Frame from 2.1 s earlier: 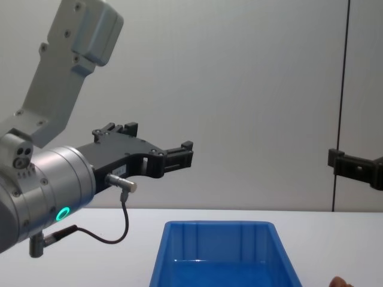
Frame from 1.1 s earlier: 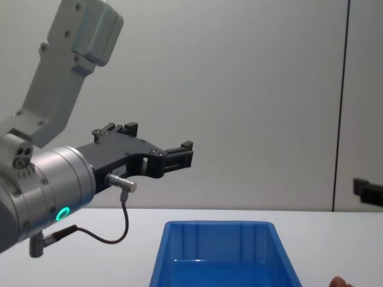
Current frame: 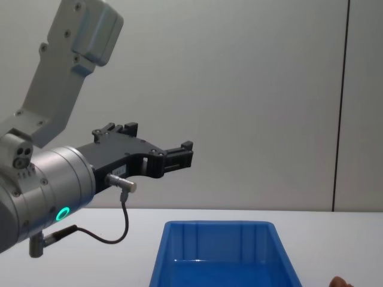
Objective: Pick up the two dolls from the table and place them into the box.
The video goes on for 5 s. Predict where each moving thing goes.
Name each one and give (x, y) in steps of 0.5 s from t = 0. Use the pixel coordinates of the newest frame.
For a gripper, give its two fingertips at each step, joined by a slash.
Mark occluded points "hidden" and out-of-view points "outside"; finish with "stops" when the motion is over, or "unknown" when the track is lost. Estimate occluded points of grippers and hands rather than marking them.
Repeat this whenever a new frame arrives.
pink toy pig: hidden hidden (381, 284) (378, 247) (349, 205) (295, 210) (239, 255) (205, 285) stops
robot's right gripper: outside outside outside outside (347, 216)/(364, 210) (286, 221)/(301, 214) (254, 250)/(283, 233) (271, 235)/(312, 215) (317, 246)/(360, 227) outside/(381, 268) outside

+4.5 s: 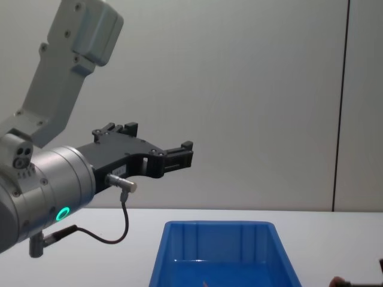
brown toy lion: (341, 284) (341, 284) (345, 283) (342, 265) (303, 221) (265, 203) (243, 260) (235, 283) stops
robot's left gripper: (133, 129)/(184, 147) (133, 129)/(184, 147) (133, 129)/(184, 147) (133, 129)/(184, 147) (133, 129)/(184, 147) (133, 129)/(184, 147) (133, 129)/(184, 147) (133, 129)/(184, 147) (133, 130)/(183, 149) (108, 157)/(158, 180) (82, 206)/(132, 228)
robot's right gripper: outside/(381, 268) outside outside (342, 283)/(361, 274) (312, 228)/(331, 219) (265, 215)/(283, 205) (244, 227)/(279, 205) (271, 209)/(312, 187) (312, 211)/(352, 190) (326, 212)/(365, 192) (329, 212)/(368, 192)

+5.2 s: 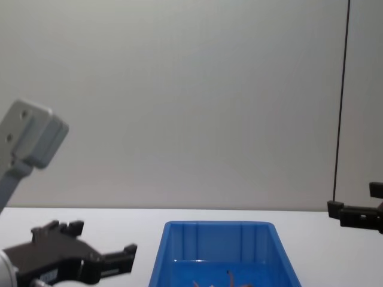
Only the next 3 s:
blue rounded doll: hidden hidden hidden hidden hidden (135, 221) (181, 180)
robot's left gripper: (80, 226)/(129, 248) (74, 269)/outside outside outside (93, 283)/outside (125, 206)/(136, 213) (180, 167)/(201, 181)

